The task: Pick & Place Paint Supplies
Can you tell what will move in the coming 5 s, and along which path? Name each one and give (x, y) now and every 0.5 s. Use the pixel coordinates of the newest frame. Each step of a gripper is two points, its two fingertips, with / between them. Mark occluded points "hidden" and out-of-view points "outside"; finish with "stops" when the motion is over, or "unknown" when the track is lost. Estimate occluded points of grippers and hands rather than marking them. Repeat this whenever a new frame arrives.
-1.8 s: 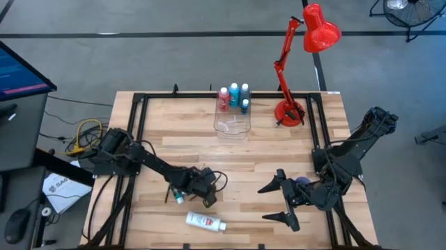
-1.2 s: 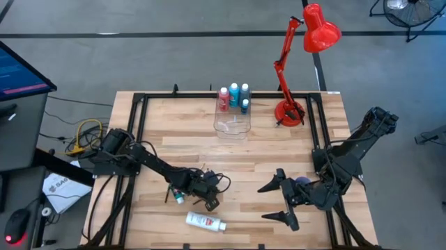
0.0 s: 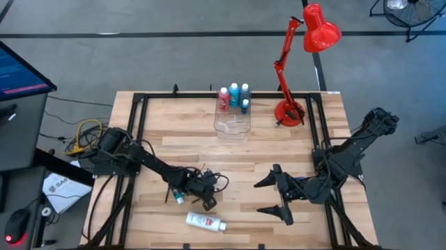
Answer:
robot's left gripper: (209, 192)/(210, 192) (211, 186)/(211, 186) (211, 185)/(212, 185) (212, 186)/(212, 186) (212, 190)/(212, 191) (215, 191)/(215, 191) (218, 190)/(218, 190) (220, 190)/(220, 190) (219, 190)/(219, 190) (212, 185)/(212, 185) (198, 185)/(198, 185)
robot's right gripper: (257, 210)/(254, 187) (249, 199)/(249, 179) (236, 202)/(240, 184) (228, 199)/(234, 183) (224, 195)/(229, 183) (222, 197)/(226, 185) (221, 197)/(225, 184) (225, 196)/(229, 184) (225, 197)/(228, 184) (223, 196)/(226, 183) (222, 196)/(225, 183)

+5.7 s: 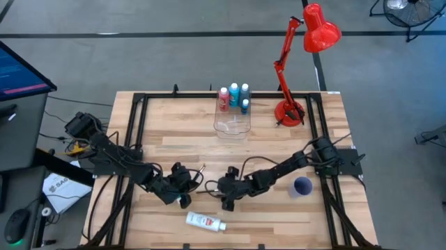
robot's left gripper: (198, 185)/(199, 185) (199, 185)/(199, 186) (199, 185)/(199, 186) (200, 185)/(200, 185) (201, 186)/(202, 191) (206, 183)/(208, 191) (206, 186)/(207, 193) stops
robot's right gripper: (220, 198)/(222, 187) (223, 196)/(224, 189) (225, 196)/(226, 191) (227, 195)/(227, 194) (232, 187)/(232, 187) (231, 188)/(231, 188) (226, 189)/(226, 189) stops

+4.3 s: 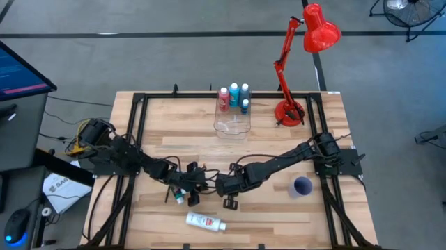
black paintbrush with silver ferrule: (211, 187) (210, 187) (210, 187) (210, 187) (210, 187) (212, 187) (215, 187) (220, 185) (226, 181) (224, 168) (217, 151)
robot's left gripper: (207, 187)/(207, 191) (207, 189)/(207, 193) (206, 188)/(206, 192) (206, 192)/(206, 192) (205, 192)/(205, 192) (208, 191)/(208, 191) (213, 191)/(213, 191) (219, 190)/(219, 190) (221, 190)/(221, 190) (227, 170)/(227, 170) (214, 151)/(214, 151)
robot's right gripper: (225, 188)/(225, 188) (225, 188)/(225, 188) (223, 186)/(223, 186) (223, 187)/(224, 185) (218, 187)/(219, 182) (215, 176)/(216, 168) (210, 175)/(211, 166) (214, 168)/(216, 158) (229, 165)/(232, 156) (231, 156)/(233, 148) (232, 140)/(233, 133)

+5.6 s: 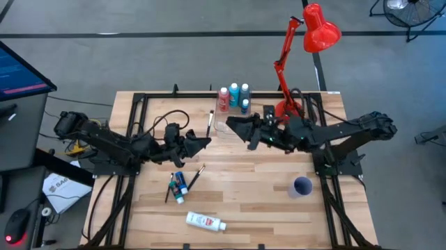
black paintbrush with silver ferrule: (209, 129) (211, 131) (213, 133) (214, 134) (215, 133) (215, 133) (215, 134) (216, 137) (223, 142) (251, 151) (278, 161)
robot's left gripper: (210, 140)/(210, 140) (213, 141)/(213, 141) (214, 143)/(214, 143) (215, 143)/(215, 144) (215, 143)/(215, 143) (215, 143)/(215, 143) (215, 143)/(215, 143) (216, 144)/(216, 145) (213, 142)/(214, 146) (208, 134)/(209, 140) (216, 146)/(217, 150)
robot's right gripper: (227, 122)/(228, 119) (219, 125)/(220, 121) (216, 125)/(219, 122) (217, 123)/(219, 120) (217, 123)/(219, 121) (217, 121)/(219, 119) (218, 122)/(218, 121) (218, 124)/(218, 124) (223, 128)/(223, 128) (254, 130)/(254, 130) (281, 153)/(281, 153)

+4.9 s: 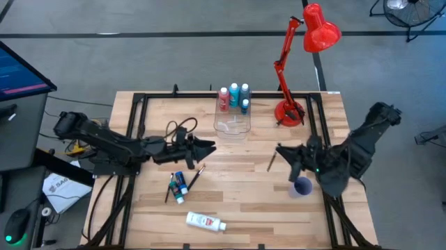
black paintbrush with silver ferrule: (274, 158) (296, 174) (307, 183) (308, 184) (309, 185) (307, 187) stops
robot's left gripper: (215, 143)/(216, 148) (219, 153)/(220, 156) (227, 160)/(229, 163) (228, 160)/(230, 163) (228, 159)/(230, 162) (228, 159)/(230, 162) (228, 159)/(230, 162) (228, 160)/(230, 163) (231, 169)/(231, 173) (232, 174)/(232, 179) (214, 166)/(214, 172)
robot's right gripper: (277, 148)/(277, 148) (298, 166)/(298, 166) (305, 173)/(305, 173) (305, 174)/(305, 174) (307, 177)/(308, 176) (307, 178)/(308, 175) (308, 181)/(310, 176) (307, 180)/(308, 174) (298, 174)/(299, 168) (280, 169)/(281, 163) (263, 157)/(265, 152)

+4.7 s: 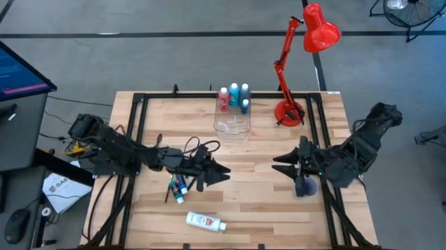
robot's left gripper: (231, 172)/(230, 177) (202, 167)/(202, 173) (187, 185)/(186, 191) (185, 206)/(184, 213) (190, 206)/(187, 217) (194, 209)/(190, 224) (195, 209)/(190, 224) (195, 212)/(190, 227) (197, 210)/(191, 224) stops
robot's right gripper: (272, 166)/(273, 160) (253, 154)/(254, 149) (227, 169)/(228, 165) (227, 170)/(228, 165) (231, 170)/(233, 165) (233, 171)/(235, 167) (232, 175)/(233, 170) stops

